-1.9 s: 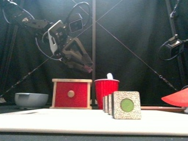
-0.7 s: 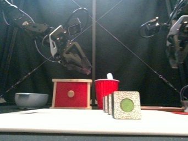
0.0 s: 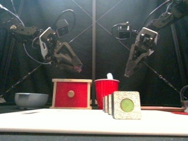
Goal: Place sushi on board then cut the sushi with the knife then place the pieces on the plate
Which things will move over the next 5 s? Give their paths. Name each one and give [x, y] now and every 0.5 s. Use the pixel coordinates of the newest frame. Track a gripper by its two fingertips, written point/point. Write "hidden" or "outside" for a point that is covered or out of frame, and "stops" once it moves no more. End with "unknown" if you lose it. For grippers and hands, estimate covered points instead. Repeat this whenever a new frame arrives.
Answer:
sushi piece with red centre: [110, 104] [110, 104] [110, 104] hidden [122, 89] [131, 89] hidden hidden hidden hidden hidden
sushi piece with green centre: [113, 104] [113, 104] [113, 104] [113, 104] [113, 104] [113, 104] [113, 104] [113, 104] [113, 104] [114, 104] [117, 99]
robot's left gripper: [77, 66]/[77, 59] [74, 70]/[73, 63] [73, 71]/[73, 64] [73, 71]/[72, 64] [73, 71]/[72, 64] [73, 71]/[72, 65] [73, 72]/[73, 65] stops
robot's right gripper: [127, 64]/[126, 71] [114, 75]/[114, 81] [111, 87]/[111, 91] [110, 96]/[110, 97] [123, 79]/[123, 82] [130, 89]/[132, 90] [128, 99]/[132, 100] [127, 96]/[133, 99] [124, 76]/[127, 81] [123, 77]/[121, 82] [113, 84]/[112, 88]

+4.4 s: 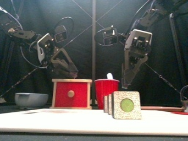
sushi piece with green centre: [113, 104] [117, 100] [120, 96] [123, 92] [128, 96] [134, 100] [139, 104] stops
sushi piece with red centre: [118, 104] [118, 104] [118, 104] [118, 104] [118, 104] [118, 104] [118, 104] [118, 104] [118, 104] [118, 104] [124, 93]
robot's left gripper: [73, 72]/[73, 65] [72, 73]/[72, 66] [72, 73]/[72, 66] [72, 74]/[72, 68] [71, 76]/[72, 69] stops
robot's right gripper: [125, 75]/[124, 81] [114, 82]/[113, 87] [113, 93]/[112, 95] [123, 84]/[123, 87] [135, 86]/[137, 88] [136, 99]/[140, 100] [135, 84]/[138, 86] [132, 69]/[127, 75] [123, 77]/[118, 83] [121, 87]/[117, 92] [120, 89]/[118, 93]

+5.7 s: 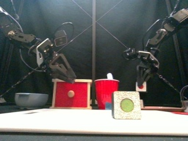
sushi piece with red centre: [141, 87] [145, 95] [148, 104] [148, 104] [148, 104] [148, 104] [148, 104] hidden [148, 104] stops
sushi piece with green centre: [127, 105] [127, 105] [127, 105] [127, 105] [127, 105] [127, 105] [127, 105] [136, 104] [140, 80] [149, 86] [158, 95]
robot's left gripper: [71, 77]/[71, 71] [71, 77]/[71, 71] [71, 77]/[71, 71] [71, 77]/[71, 71] [71, 77]/[72, 71] [69, 79]/[70, 73] [69, 79]/[70, 73] [69, 79]/[70, 73] [68, 81]/[68, 74] stops
robot's right gripper: [137, 81]/[141, 84] [141, 99]/[145, 100] [143, 99]/[149, 100] [137, 73]/[140, 78] [137, 41]/[131, 57] [129, 55]/[124, 72] [127, 73]/[121, 87] [127, 88]/[123, 96] [134, 70]/[134, 76] [145, 82]/[148, 84] [154, 94]/[158, 95]

